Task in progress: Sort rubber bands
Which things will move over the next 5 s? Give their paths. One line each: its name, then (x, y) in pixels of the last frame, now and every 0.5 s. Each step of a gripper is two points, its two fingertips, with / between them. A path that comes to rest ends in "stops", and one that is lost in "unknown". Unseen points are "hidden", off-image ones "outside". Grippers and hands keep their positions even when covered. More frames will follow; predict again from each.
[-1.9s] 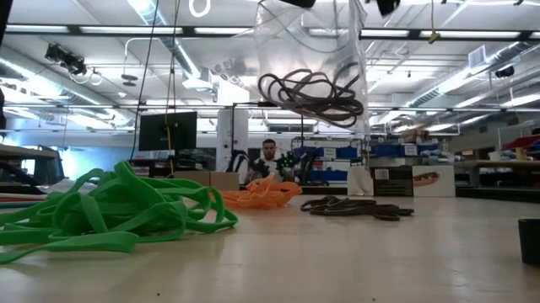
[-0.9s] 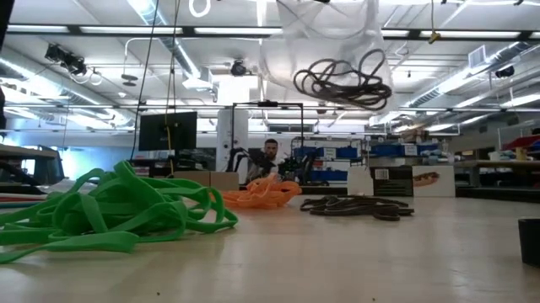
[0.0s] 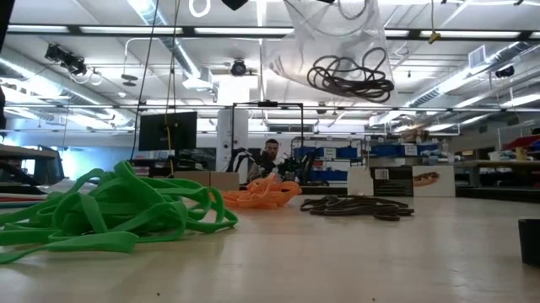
clear plastic bag: (334, 44) (326, 47) (317, 50) (300, 65) (280, 84) (260, 103) (278, 94) (298, 86) (327, 77) (356, 67) (355, 62)
black rubber band: (353, 3) (331, 31) (310, 58) (312, 103) (320, 152) (327, 200) (337, 130) (346, 69) (357, 45) (368, 20) (365, 39)
robot's left gripper: outside outside outside (302, 23)/(302, 23) (286, 25)/(286, 25) (276, 54)/(276, 54) (283, 48)/(283, 48) (308, 40)/(308, 40) (330, 49)/(330, 49) (349, 26)/(349, 26) (348, 16)/(348, 16)
robot's right gripper: outside outside outside/(368, 11) (375, 65)/(370, 73) (342, 182)/(342, 180) (327, 204)/(327, 204) (328, 139)/(328, 139) (345, 9)/(345, 9) outside outside (359, 14)/(359, 14)

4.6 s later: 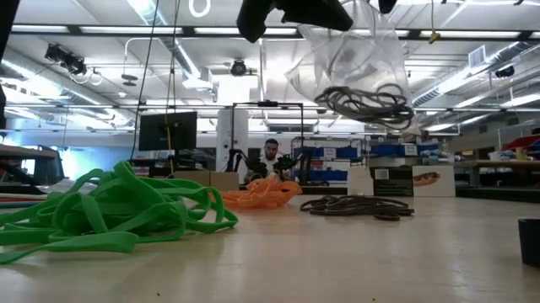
clear plastic bag: (356, 66) (355, 61) (333, 75) (325, 80) (323, 82) (323, 83) (330, 77) (338, 76) (337, 79) (326, 83) (315, 87)
black rubber band: (366, 24) (365, 43) (343, 105) (335, 120) (334, 121) (333, 122) (343, 116) (351, 116) (350, 120) (339, 125) (327, 129)
black rubber band: (376, 203) (376, 203) (376, 203) (376, 203) (386, 164) (398, 116) (386, 37) (364, 20) (351, 40) (342, 73) (333, 106)
robot's left gripper: (348, 23)/(348, 23) (348, 16)/(348, 16) (333, 34)/(333, 34) (328, 35)/(328, 35) (326, 37)/(326, 37) (321, 42)/(321, 42) (332, 28)/(332, 28) (343, 27)/(343, 27) (344, 29)/(344, 29) (344, 23)/(344, 23) (325, 44)/(325, 44)
robot's right gripper: outside (365, 14)/(365, 15) (387, 10)/(377, 32) (406, 135)/(393, 138) (393, 214)/(385, 209) (384, 162)/(384, 162) outside outside outside outside/(344, 3) (394, 63)/(384, 74)

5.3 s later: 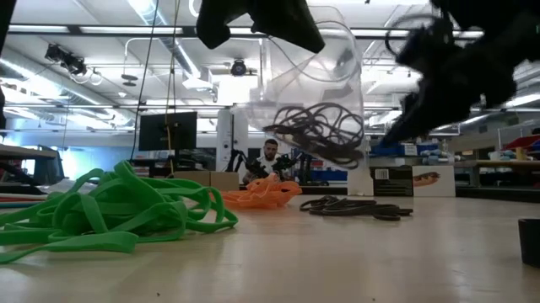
clear plastic bag: (309, 89) (309, 90) (300, 98) (316, 89) (332, 81) (340, 76) (337, 78) (335, 80) (333, 82) (331, 83) (325, 86)
black rubber band: (321, 131) (321, 132) (309, 137) (326, 128) (344, 119) (353, 114) (349, 115) (346, 116) (344, 117) (341, 118) (335, 122)
black rubber band: (327, 126) (327, 127) (316, 133) (333, 124) (351, 114) (360, 109) (356, 109) (352, 109) (350, 110) (348, 111) (342, 115)
black rubber band: (331, 204) (331, 204) (331, 204) (342, 131) (354, 57) (359, 27) (354, 60) (350, 93) (347, 106) (345, 108) (340, 111)
black rubber band: (364, 205) (364, 205) (364, 205) (364, 205) (364, 205) (364, 205) (364, 205) (364, 205) (364, 205) (364, 204) (364, 186)
robot's left gripper: (319, 47)/(319, 47) (317, 49)/(317, 49) (312, 54)/(312, 54) (324, 42)/(324, 42) (339, 29)/(339, 30) (339, 31)/(339, 31) (344, 25)/(344, 25) (338, 32)/(338, 32) (333, 37)/(333, 37) stops
robot's right gripper: (387, 141)/(381, 143) (363, 210)/(358, 205) (366, 201)/(366, 201) (361, 69)/(361, 69) outside outside (350, 16)/(347, 21) (378, 52)/(371, 58) (401, 168)/(393, 166) (387, 215)/(381, 210) (388, 200)/(388, 200)

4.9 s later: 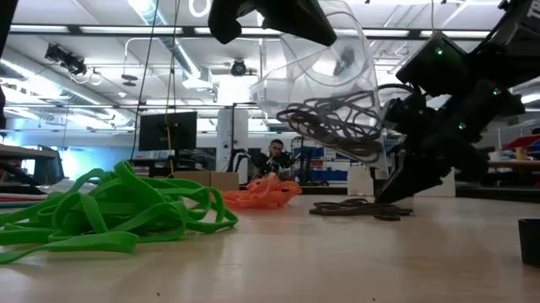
clear plastic bag: (324, 86) (329, 84) (334, 82) (334, 81) (343, 72) (343, 74) (343, 76) (337, 77) (314, 89) (305, 94) (303, 96)
black rubber band: (334, 123) (339, 120) (344, 117) (343, 118) (356, 108) (354, 113) (354, 113) (349, 114) (321, 133) (311, 139) (310, 140)
black rubber band: (341, 116) (347, 112) (353, 109) (351, 110) (363, 100) (361, 109) (361, 108) (356, 111) (328, 129) (318, 136) (317, 137)
black rubber band: (339, 112) (344, 108) (349, 104) (348, 106) (361, 96) (358, 106) (358, 104) (353, 109) (326, 126) (316, 132) (315, 134)
black rubber band: (363, 203) (366, 119) (370, 35) (358, 13) (358, 45) (351, 57) (364, 56) (354, 86) (332, 101) (324, 106) (323, 106)
black rubber band: (348, 206) (348, 206) (348, 206) (348, 206) (348, 206) (348, 206) (348, 206) (348, 206) (348, 206) (343, 205) (347, 194)
robot's left gripper: (331, 40)/(331, 40) (333, 37)/(333, 37) (336, 33)/(336, 33) (337, 33)/(337, 33) (344, 25)/(344, 25) (343, 26)/(343, 26) (344, 25)/(344, 25) (342, 29)/(342, 29) (324, 46)/(324, 46) (318, 50)/(317, 51) (316, 52)/(316, 52)
robot's right gripper: (384, 209)/(384, 209) (369, 94)/(369, 94) outside outside outside (375, 12)/(363, 27) outside/(380, 11) (471, 17)/(438, 44) (390, 166)/(377, 164) (356, 226)/(351, 224) (379, 189)/(379, 189)

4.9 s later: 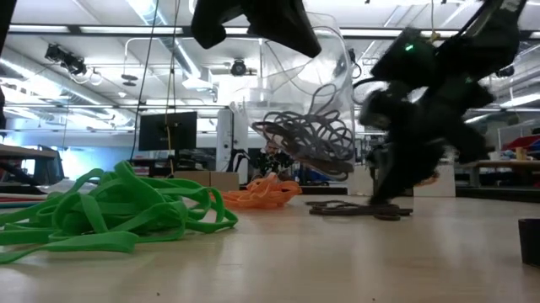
clear plastic bag: (300, 98) (317, 90) (335, 82) (351, 72) (367, 61) (372, 56) (369, 58) (346, 72) (316, 88) (296, 99) (290, 101)
black rubber band: (307, 141) (324, 134) (346, 123) (363, 110) (377, 98) (381, 92) (378, 94) (354, 112) (324, 132) (303, 143) (295, 145)
black rubber band: (314, 138) (331, 131) (352, 120) (370, 107) (384, 94) (388, 89) (384, 91) (361, 108) (331, 128) (310, 139) (302, 141)
black rubber band: (312, 135) (329, 127) (351, 116) (368, 104) (381, 91) (384, 86) (381, 88) (359, 106) (329, 125) (308, 136) (300, 138)
black rubber band: (321, 108) (334, 99) (347, 92) (358, 83) (366, 72) (367, 68) (362, 72) (348, 86) (328, 101) (313, 108) (307, 111)
black rubber band: (339, 205) (366, 125) (380, 37) (391, 14) (385, 13) (378, 29) (376, 61) (358, 94) (332, 119) (313, 129) (305, 132)
black rubber band: (354, 210) (354, 210) (354, 210) (354, 210) (354, 210) (354, 210) (354, 210) (354, 210) (353, 210) (350, 210) (385, 199)
robot's left gripper: (315, 52)/(315, 52) (326, 41)/(326, 41) (339, 30)/(339, 30) (354, 20)/(354, 20) (363, 5)/(363, 5) (362, 5)/(362, 5) (361, 6)/(361, 6) (346, 26)/(346, 26) (321, 44)/(321, 44) (310, 50)/(310, 50) (308, 52)/(308, 52)
robot's right gripper: (374, 207)/(374, 207) (369, 77)/(369, 77) outside outside outside outside outside (435, 11)/(413, 33) (401, 158)/(388, 158) (364, 225)/(360, 223) (395, 181)/(395, 181)

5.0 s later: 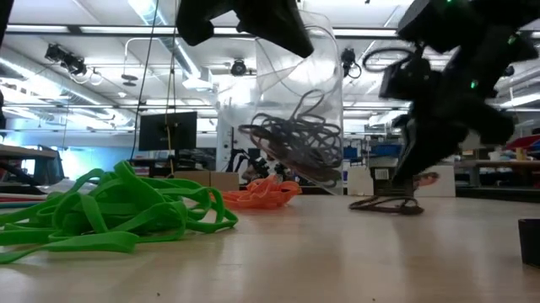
clear plastic bag: (290, 101) (304, 93) (304, 91) (304, 91) (304, 91) (305, 90) (310, 89) (315, 88) (347, 71) (361, 63) (357, 65)
black rubber band: (295, 145) (309, 139) (312, 139) (312, 139) (312, 140) (314, 139) (319, 137) (325, 132) (360, 108) (372, 100) (367, 101)
black rubber band: (302, 141) (316, 136) (319, 136) (319, 136) (319, 136) (321, 136) (325, 134) (332, 129) (367, 105) (379, 97) (373, 97)
black rubber band: (300, 138) (314, 132) (317, 132) (317, 133) (317, 133) (319, 132) (324, 130) (330, 127) (365, 102) (377, 94) (372, 95)
black rubber band: (307, 111) (321, 104) (322, 105) (322, 106) (323, 107) (325, 105) (328, 102) (328, 102) (351, 85) (360, 77) (369, 71)
black rubber band: (305, 132) (319, 126) (322, 127) (322, 128) (322, 128) (325, 127) (330, 125) (334, 122) (366, 98) (376, 90) (375, 88)
black rubber band: (385, 199) (371, 94) (459, 150) (468, 183) (474, 207) (454, 187) (409, 135) (385, 67) (372, 25) (372, 32) (379, 54)
black rubber band: (395, 206) (364, 139) (501, 199) (506, 206) (510, 211) (496, 208) (452, 203) (367, 207) (361, 207) stops
robot's left gripper: (308, 52)/(308, 52) (318, 41)/(318, 41) (319, 40)/(319, 40) (319, 39)/(319, 39) (319, 37)/(319, 37) (320, 37)/(320, 37) (327, 28)/(327, 28) (329, 29)/(329, 29) (348, 10)/(348, 11) (357, 4)/(356, 4) (357, 4)/(356, 4)
robot's right gripper: (395, 181)/(395, 181) (385, 53)/(385, 53) (427, 105)/(423, 109) (437, 152)/(426, 154) (455, 199)/(444, 196) (451, 204)/(451, 204) (382, 64)/(382, 64) (385, 49)/(385, 49) outside outside (385, 1)/(378, 11)

